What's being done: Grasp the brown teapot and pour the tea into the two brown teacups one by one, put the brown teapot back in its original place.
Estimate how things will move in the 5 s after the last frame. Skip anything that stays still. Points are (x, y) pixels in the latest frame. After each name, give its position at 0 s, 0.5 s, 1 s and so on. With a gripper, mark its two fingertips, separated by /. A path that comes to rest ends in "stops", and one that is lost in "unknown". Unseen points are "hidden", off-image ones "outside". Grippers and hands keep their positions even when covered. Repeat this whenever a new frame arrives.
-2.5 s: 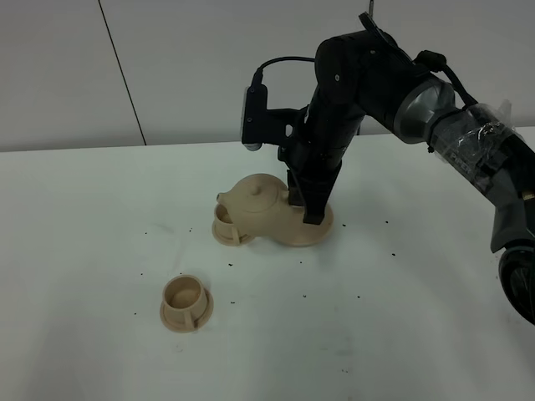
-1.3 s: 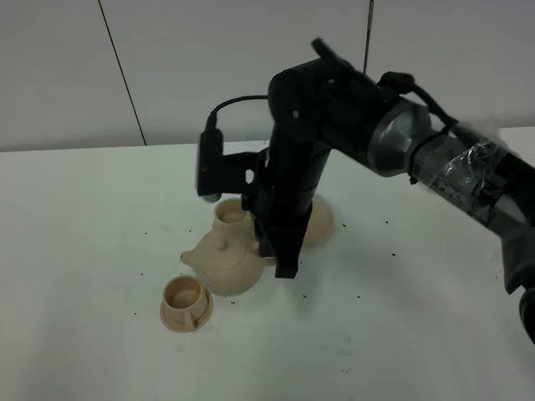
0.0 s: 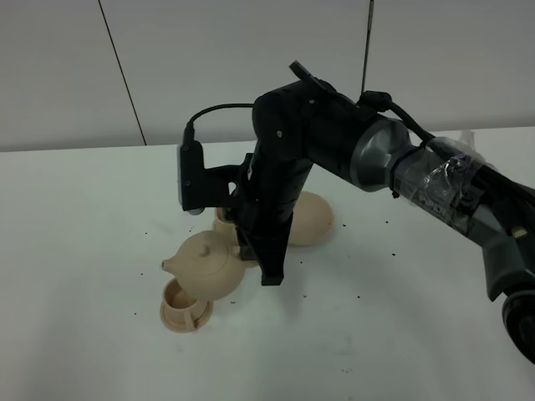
brown teapot: (209, 266) (215, 270) (215, 272) (217, 268) (223, 264) (220, 261) (216, 258) (214, 259) (209, 262) (214, 264) (218, 264)
black robot gripper: (247, 261)/(247, 254) (251, 265)/(251, 258) (252, 267)/(252, 260) (254, 262)/(254, 256) (258, 257)/(257, 251) (254, 253)/(254, 247) (251, 250)/(250, 243) (248, 248)/(247, 242) (242, 249)/(241, 242) (247, 249)/(246, 242) (250, 249)/(249, 243)

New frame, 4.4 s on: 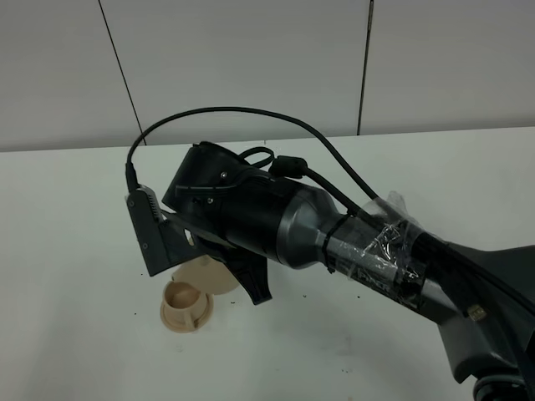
black robot gripper: (245, 248)/(244, 241) (251, 251)/(250, 244) (247, 245)/(246, 238) (250, 244)/(249, 237) (247, 237)/(246, 231) (244, 236)/(243, 229) (239, 237)/(238, 231) (234, 238)/(232, 232) (229, 239)/(227, 232) (224, 240)/(222, 233) (221, 238)/(219, 231)

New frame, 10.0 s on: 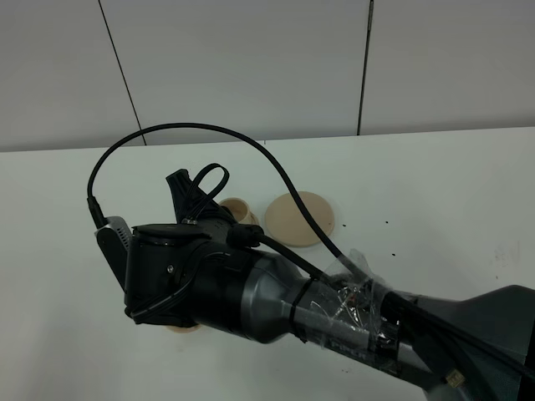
brown teapot: hidden hidden hidden hidden (209, 263) (209, 267) (208, 276) (205, 287) (213, 260) (221, 232) (240, 202)
black robot gripper: (221, 240)/(219, 233) (221, 240)/(219, 233) (221, 240)/(219, 233) (229, 242)/(227, 236) (237, 245)/(236, 238) (242, 252)/(241, 246) (244, 264)/(243, 257) (245, 276)/(244, 268) (252, 250)/(251, 243) (259, 225)/(259, 218) (276, 198)/(276, 191)

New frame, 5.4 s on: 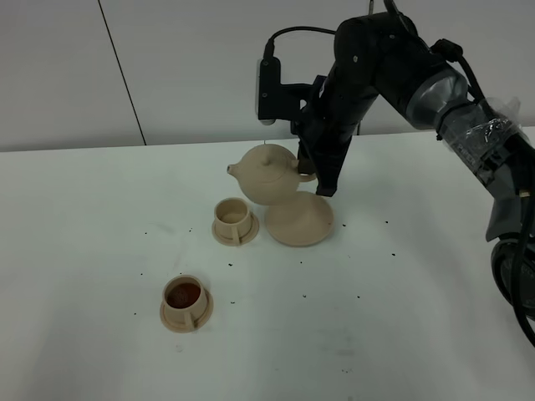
brown teapot: (269, 175) (270, 184) (271, 187) (270, 191) (273, 191) (266, 188) (265, 179) (263, 177) (257, 177) (260, 177) (264, 181)
black robot gripper: (305, 175)/(305, 168) (304, 184)/(304, 177) (305, 187)/(305, 180) (304, 188)/(304, 182) (305, 187)/(304, 180) (297, 180)/(297, 174) (295, 170)/(294, 163) (292, 166)/(291, 160) (286, 166)/(285, 159) (288, 164)/(287, 157) (292, 167)/(291, 160)

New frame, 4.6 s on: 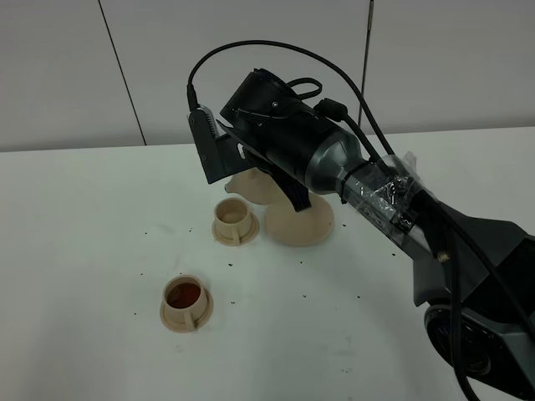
black robot gripper: (289, 163)/(288, 156) (292, 168)/(291, 161) (290, 165)/(288, 159) (287, 167)/(285, 161) (287, 167)/(285, 160) (285, 163)/(283, 156) (282, 164)/(281, 157) stops

